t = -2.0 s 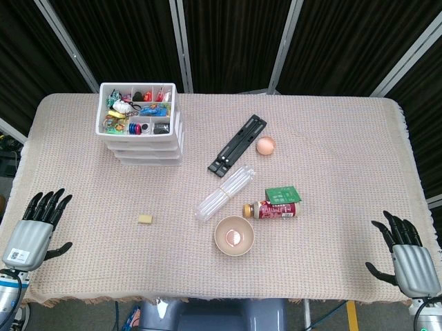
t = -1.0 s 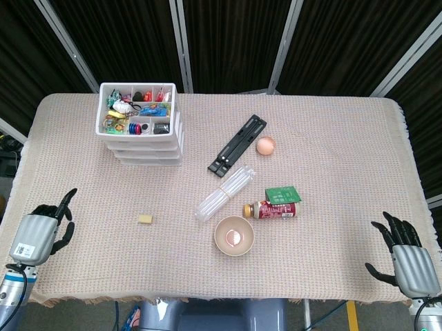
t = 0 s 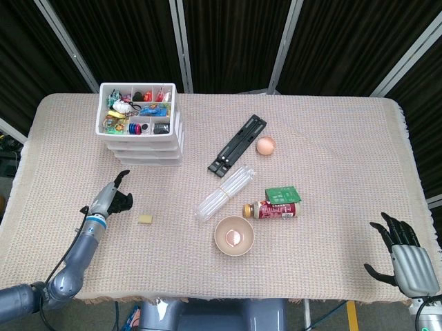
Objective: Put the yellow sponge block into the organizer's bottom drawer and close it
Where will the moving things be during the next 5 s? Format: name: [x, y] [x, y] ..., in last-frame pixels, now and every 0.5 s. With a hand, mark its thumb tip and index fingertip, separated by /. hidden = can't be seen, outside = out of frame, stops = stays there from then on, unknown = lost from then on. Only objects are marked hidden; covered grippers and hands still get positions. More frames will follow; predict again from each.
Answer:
left robot hand: [130, 194]/[129, 171] [144, 184]/[145, 166] [152, 180]/[153, 163] [154, 178]/[155, 163] [156, 177]/[156, 163] [158, 177]/[160, 164] [158, 184]/[167, 173] [150, 188]/[161, 177] [137, 179]/[147, 165] [132, 175]/[138, 161] [130, 175]/[136, 160]

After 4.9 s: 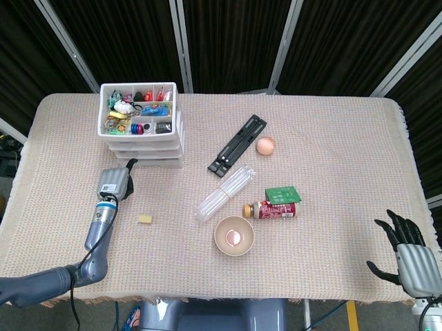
clear plastic drawer: [151, 150] [151, 150] [151, 150] [151, 150] [151, 150] [151, 150] [151, 153] [150, 168] [150, 175] stops
left robot hand: [131, 176]/[137, 161] [128, 174]/[135, 159] [126, 175]/[132, 161] [123, 175]/[130, 162] [122, 175]/[130, 163] [124, 174]/[131, 163] [124, 175]/[131, 168] [124, 179]/[130, 183] [123, 185]/[129, 190] [123, 192]/[129, 183] [126, 214]/[131, 188]

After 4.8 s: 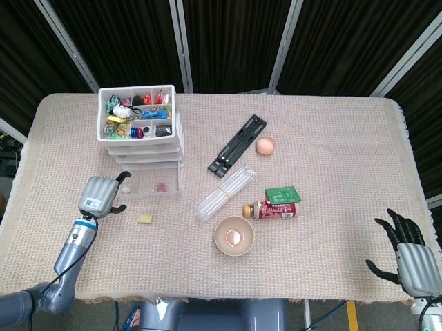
yellow sponge block: [145, 219] [145, 219] [145, 219] [145, 219] [147, 218] [149, 205] [149, 187] stops
left robot hand: [126, 206]/[131, 175] [127, 226]/[132, 206] [135, 225]/[140, 212] [140, 225]/[145, 213] [144, 224]/[148, 213] [146, 210]/[150, 200] [143, 194]/[149, 180] [137, 194]/[146, 170] [131, 200]/[137, 183] [136, 207]/[146, 194] [138, 209]/[148, 197]

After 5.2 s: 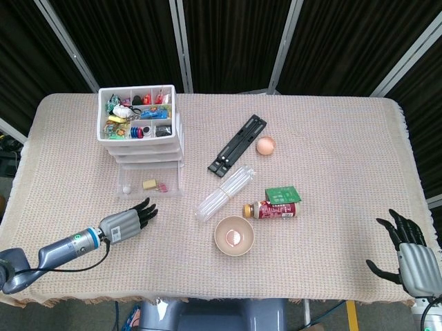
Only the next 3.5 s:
yellow sponge block: [149, 184] [149, 183] [151, 175] [150, 168] [149, 159] hidden hidden hidden
clear plastic drawer: [150, 178] [150, 177] [151, 170] [150, 163] [150, 154] [148, 148] stops
left robot hand: [138, 210]/[148, 198] [138, 206]/[149, 195] [140, 197]/[149, 185] [136, 191]/[144, 178] [133, 183]/[140, 170] [126, 172]/[129, 158] [128, 173]/[132, 159] [122, 182]/[126, 165]

